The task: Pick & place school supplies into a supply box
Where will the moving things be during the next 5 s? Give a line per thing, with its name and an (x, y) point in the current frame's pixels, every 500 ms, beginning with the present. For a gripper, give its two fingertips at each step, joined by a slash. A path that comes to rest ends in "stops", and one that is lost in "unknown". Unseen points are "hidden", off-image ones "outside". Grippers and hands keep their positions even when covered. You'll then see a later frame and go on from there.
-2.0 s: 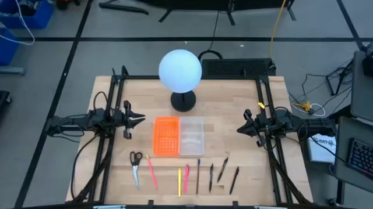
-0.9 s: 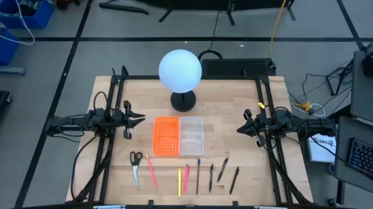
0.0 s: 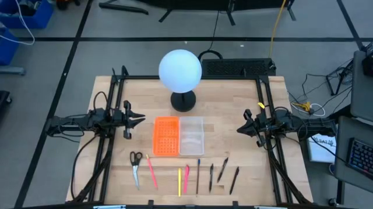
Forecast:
robot's left gripper: (145, 116)/(145, 119) (145, 116)/(145, 119) (145, 116)/(145, 119) (145, 116)/(145, 119) (145, 116)/(145, 119) (147, 120)/(147, 121) (149, 135)/(149, 135) (134, 157)/(135, 157) (133, 154)/(140, 155) stops

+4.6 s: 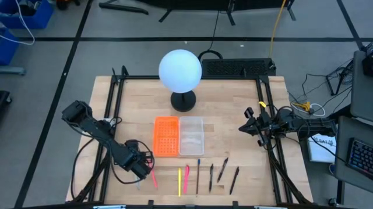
black-handled scissors: (136, 169) (136, 169) (136, 169) (137, 168) (146, 165) (173, 147) (191, 136) stops
robot's left gripper: (132, 157)/(139, 157) (133, 157)/(140, 156) (134, 157)/(138, 157) (137, 154)/(139, 154) (146, 151)/(148, 151) (176, 132)/(178, 133) (195, 124)/(197, 124) (192, 125)/(194, 125) (190, 120)/(197, 123) (181, 121)/(182, 124) (163, 130)/(163, 130)

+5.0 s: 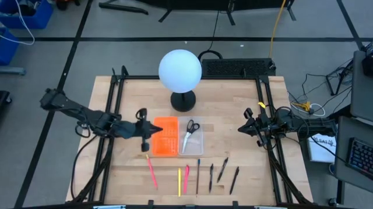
black pen: (234, 181) (234, 181) (234, 181) (234, 181) (234, 181) (234, 181) (234, 181) (234, 181) (234, 181) (232, 173) (226, 156)
robot's left gripper: (163, 130)/(163, 130) (152, 126)/(152, 126) (151, 128)/(151, 128) (150, 118)/(150, 118) (143, 108)/(143, 110) (145, 110)/(146, 112) stops
robot's right gripper: (238, 130)/(238, 130) (237, 130)/(237, 130) (235, 123)/(235, 123) (230, 119)/(230, 119) (220, 154)/(220, 154) (230, 175)/(231, 175) (229, 184)/(236, 183) (231, 180)/(239, 179) (235, 183)/(240, 181) (239, 182)/(240, 182) (229, 162)/(229, 162)

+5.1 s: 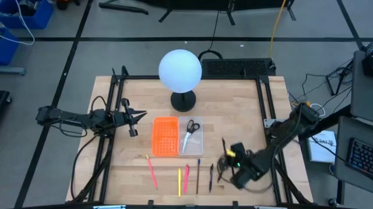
black pen: (225, 152) (196, 125) (194, 131) stops
robot's left gripper: (147, 111)/(147, 113) (146, 111)/(147, 113) (146, 111)/(147, 113) (146, 111)/(147, 113) (146, 111)/(147, 113) (146, 111)/(147, 113) (146, 104)/(147, 105) (147, 108)/(148, 109) (146, 113)/(146, 113) (145, 123)/(145, 123) (145, 153)/(145, 153)
robot's right gripper: (225, 155)/(226, 154) (195, 126)/(195, 126) (191, 135)/(191, 135) (189, 135)/(191, 135) (188, 129)/(191, 127) (204, 115)/(204, 115) (219, 118)/(219, 118) (224, 120)/(224, 120) (226, 130)/(226, 130) (227, 133)/(227, 133) (228, 136)/(228, 136)

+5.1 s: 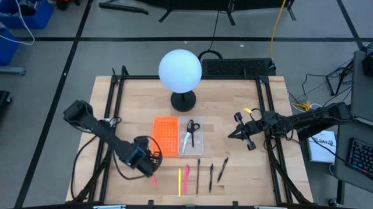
pink pen with yellow end: (152, 172) (152, 172) (152, 172) (151, 172) (147, 174) (156, 173) (182, 141) (190, 132) (190, 136) stops
robot's left gripper: (147, 154)/(147, 154) (145, 157)/(151, 158) (145, 156)/(151, 157) (145, 156)/(150, 157) (147, 159)/(148, 159) (165, 157)/(166, 158) (192, 119)/(192, 119) (195, 118)/(196, 118) (194, 123)/(196, 124) (190, 108)/(193, 111) (171, 116)/(171, 116)

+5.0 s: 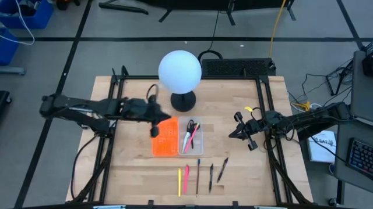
robot's left gripper: (171, 116)/(171, 116) (158, 120)/(158, 120) (157, 119)/(157, 119) (155, 107)/(155, 108) stops
robot's right gripper: (229, 136)/(229, 136) (229, 136)/(229, 136) (226, 125)/(226, 125) (219, 127)/(219, 127) (216, 171)/(216, 171) (219, 179)/(219, 179) (223, 179)/(225, 178) (223, 175)/(229, 175) (225, 170)/(231, 170) (232, 169)/(235, 168) (230, 169)/(231, 169)

